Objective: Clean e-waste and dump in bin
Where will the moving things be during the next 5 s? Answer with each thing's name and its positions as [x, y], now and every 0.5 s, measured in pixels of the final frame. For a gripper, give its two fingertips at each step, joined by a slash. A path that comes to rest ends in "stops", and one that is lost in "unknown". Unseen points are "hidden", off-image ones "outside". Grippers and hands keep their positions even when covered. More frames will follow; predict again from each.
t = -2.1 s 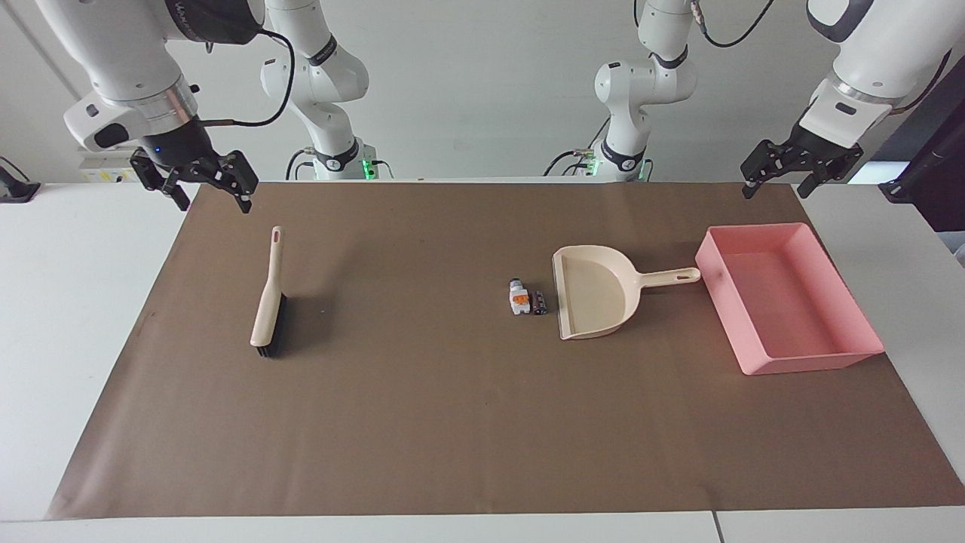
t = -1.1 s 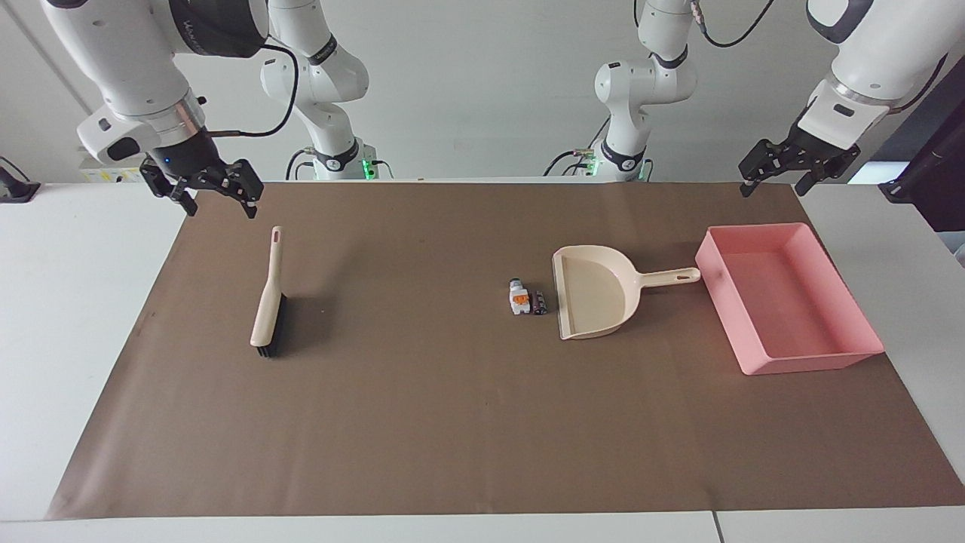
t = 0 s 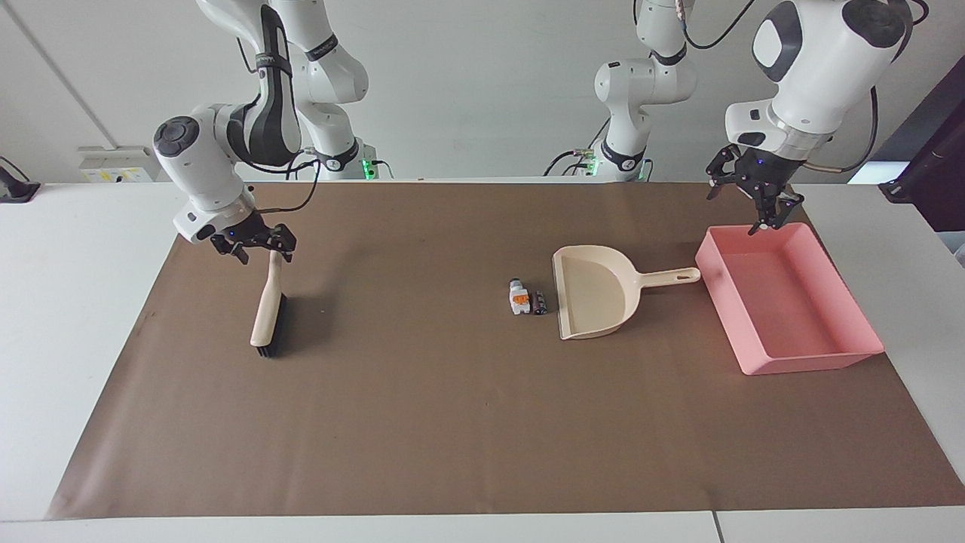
beige hand brush: [270, 302] [270, 302] [270, 302] [273, 304] [331, 303] [407, 296] [456, 289] [494, 283] [539, 272] [567, 267] [553, 258]
white and orange electronic part: [519, 297] [519, 297] [519, 297] [519, 297] [519, 297] [519, 297] [519, 297] [520, 297] [559, 286] [590, 279] [592, 281]
black cylindrical capacitor: [538, 303] [538, 303] [538, 303] [538, 303] [538, 303] [538, 303] [538, 303] [539, 303] [571, 300] [606, 300] [611, 302]
robot's left gripper: [717, 197]/[755, 229] [676, 231]/[697, 265] [661, 257]/[679, 289] [648, 268]/[662, 297] [646, 274]/[656, 294] [649, 279]/[654, 290] [660, 270]/[665, 282] [649, 280]/[653, 291] [643, 278]/[646, 290] [643, 278]/[646, 290] [645, 286]/[649, 298]
robot's right gripper: [247, 262]/[288, 260] [256, 263]/[294, 259] [266, 264]/[290, 262] [273, 265]/[284, 264] [326, 263]/[338, 263] [409, 255]/[421, 255] [455, 246]/[467, 246] [480, 245]/[491, 244] [520, 235]/[530, 233] [549, 230]/[559, 226] [548, 226]/[558, 222]

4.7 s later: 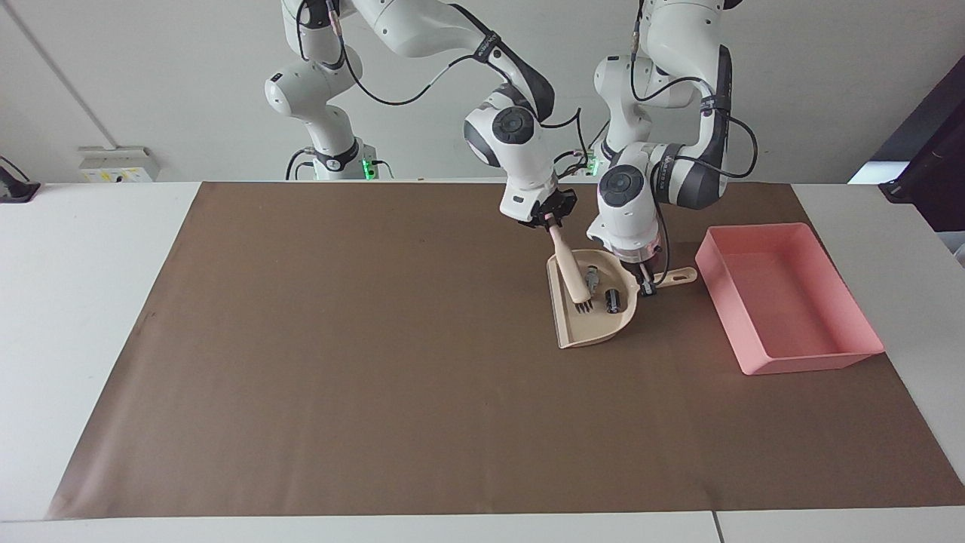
beige hand brush: [570, 267] [539, 251] [446, 262] [322, 291] [258, 309] stops
beige dustpan: [600, 296] [604, 295] [628, 287] [699, 275] [782, 259] [833, 253] [822, 267] [820, 273] [827, 265] [817, 249] [749, 253]
white and orange electronic part: [591, 281] [593, 282] [616, 276] [685, 263] [767, 247] [816, 240] [798, 258] [783, 268] [759, 279] [743, 288] [743, 288]
black cylindrical capacitor: [612, 302] [610, 302] [633, 294] [715, 283] [807, 266] [854, 256] [794, 280] [761, 300] [762, 314] [768, 323] [764, 315]
robot's left gripper: [646, 282]/[650, 294] [647, 287]/[650, 299] [674, 279]/[678, 291] [748, 264]/[755, 276] [841, 242]/[851, 255] [896, 228]/[906, 241] [882, 241]/[891, 253] [883, 236]/[893, 249] [875, 217]/[886, 230] [899, 189]/[912, 201] [815, 221]/[824, 233]
robot's right gripper: [549, 229]/[560, 225] [532, 217]/[543, 213] [446, 214]/[459, 212] [309, 244]/[322, 243] [260, 265]/[271, 264] [259, 267]/[271, 267] [256, 268]/[268, 268] [256, 268]/[267, 267] [256, 268]/[269, 267] [241, 267]/[279, 265] [232, 268]/[277, 265]

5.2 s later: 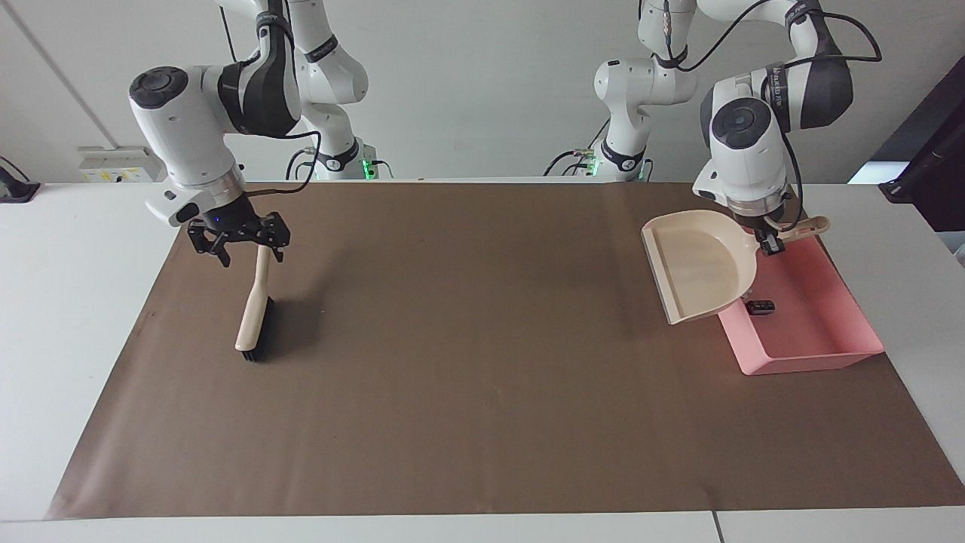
beige dustpan: [707, 262] [637, 278] [613, 288] [602, 294] stops
robot's left gripper: [768, 237]/[775, 250] [691, 264]/[694, 276] [662, 278]/[665, 290] [648, 286]/[651, 298] [650, 273]/[656, 297] [676, 246]/[716, 262] [723, 243]/[771, 247] [750, 205]/[801, 206] [760, 173]/[813, 175] stops
robot's right gripper: [229, 264]/[279, 260] [185, 205]/[241, 210] [174, 188]/[228, 197] [173, 189]/[226, 198] [177, 190]/[230, 199] [179, 190]/[232, 198] [180, 191]/[234, 198] [190, 192]/[245, 198] stops

